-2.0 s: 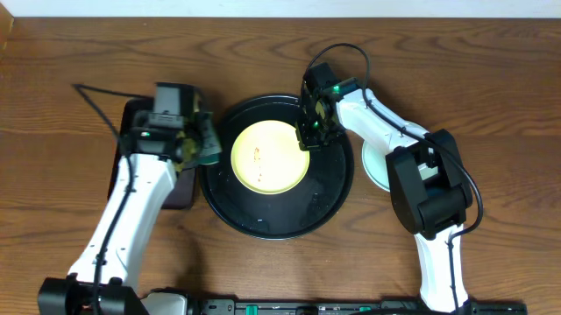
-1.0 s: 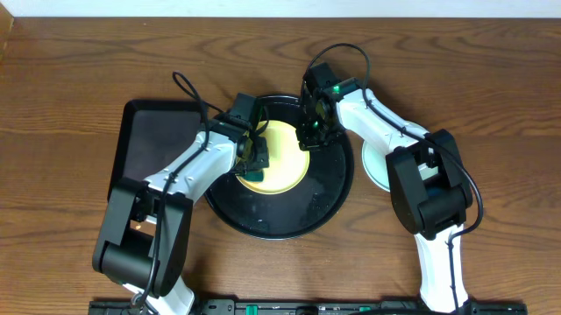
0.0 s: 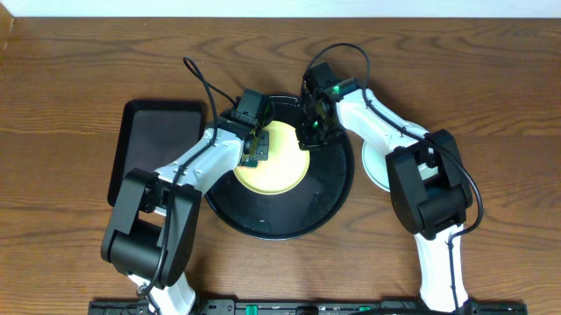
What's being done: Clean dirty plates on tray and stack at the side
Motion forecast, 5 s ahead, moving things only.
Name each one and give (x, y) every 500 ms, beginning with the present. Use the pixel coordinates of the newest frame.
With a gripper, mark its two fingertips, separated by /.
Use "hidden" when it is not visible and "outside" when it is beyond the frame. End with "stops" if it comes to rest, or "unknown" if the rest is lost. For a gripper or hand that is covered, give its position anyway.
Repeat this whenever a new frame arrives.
yellow plate: (270, 157) (270, 157) (270, 157) (270, 157) (270, 155) (271, 150) (275, 151) (278, 138) (280, 137) (282, 137) (302, 134)
green and yellow sponge: (254, 148) (254, 153) (254, 159) (251, 159) (232, 145) (191, 139) (178, 136) stops
robot's left gripper: (247, 147)/(250, 147) (267, 161)/(269, 162) (245, 159)/(248, 159) (264, 167)/(266, 168) (214, 132)/(217, 132) (171, 134)/(174, 133) stops
robot's right gripper: (304, 147)/(304, 147) (304, 147)/(304, 147) (304, 147)/(304, 147) (304, 147)/(304, 147) (304, 147)/(304, 147) (308, 136)/(308, 136) (305, 131)/(305, 131) (298, 123)/(298, 123) (302, 126)/(302, 126) (308, 134)/(308, 134) (341, 122)/(341, 122)

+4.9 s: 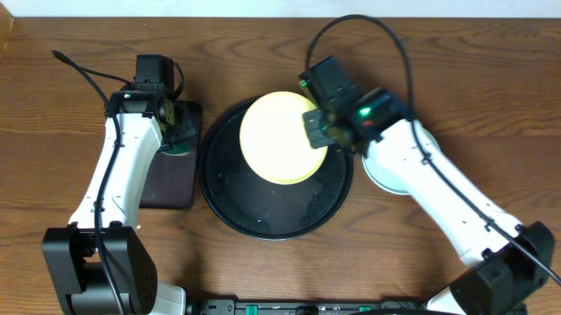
yellow plate: (283, 137) (352, 125) (405, 144) (404, 151) (402, 156) stops
green and yellow sponge: (178, 136) (178, 137) (178, 138) (174, 139) (169, 141) (166, 152) (163, 157) stops
robot's left gripper: (171, 133)/(173, 133) (171, 135)/(173, 134) (171, 135)/(173, 134) (171, 135)/(173, 134) (158, 133)/(161, 132) (159, 152)/(161, 152) (152, 155)/(168, 150) (125, 118)/(160, 108) stops
robot's right gripper: (325, 124)/(325, 124) (399, 126)/(399, 126) (442, 160)/(442, 160) (432, 165)/(445, 173) (399, 144)/(433, 155) (385, 141)/(423, 148) (385, 141)/(423, 148) (403, 140)/(448, 145) (448, 173)/(510, 173) (453, 233)/(516, 237) (455, 174)/(517, 177)

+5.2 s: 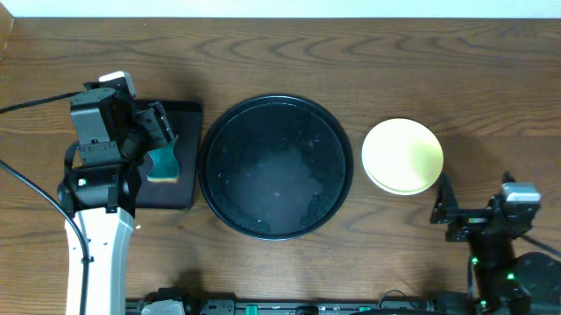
robot's left gripper: (127, 118)/(162, 109) (127, 118)/(162, 109) (127, 118)/(162, 109) (127, 118)/(162, 109) (127, 118)/(162, 109) (121, 128)/(158, 119) (132, 166)/(168, 159) (141, 182)/(176, 177) stops
robot's right gripper: (442, 172)/(500, 173) (417, 178)/(467, 176) (406, 180)/(454, 175) stops

